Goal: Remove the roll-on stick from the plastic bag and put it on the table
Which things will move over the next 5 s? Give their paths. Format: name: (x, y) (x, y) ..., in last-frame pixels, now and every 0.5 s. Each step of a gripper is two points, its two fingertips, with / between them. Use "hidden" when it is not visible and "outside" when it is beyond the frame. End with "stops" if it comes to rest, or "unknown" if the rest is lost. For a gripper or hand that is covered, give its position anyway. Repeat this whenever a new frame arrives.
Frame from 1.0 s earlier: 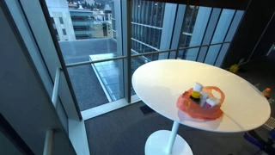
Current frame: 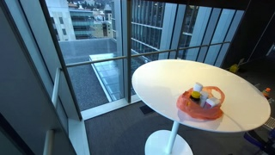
black robot gripper: outside outside outside outside outside (214, 55)/(227, 53) (206, 67)/(219, 64) (200, 75)/(213, 73) (196, 81)/(210, 79) (193, 85)/(207, 83) (193, 87)/(200, 85)

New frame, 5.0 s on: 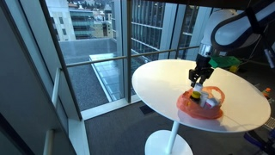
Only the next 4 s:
white roll-on stick: (196, 93) (196, 88) (204, 75) (219, 68) (229, 73) (238, 82) (242, 92) (242, 95) (241, 95)
black robot gripper: (193, 87)/(200, 85) (194, 81)/(201, 79) (203, 66)/(210, 65) (219, 59)/(225, 58) (229, 65)/(236, 64) (238, 74)/(245, 73) (241, 84)/(249, 83) (239, 86)/(250, 87) (236, 77)/(250, 78)

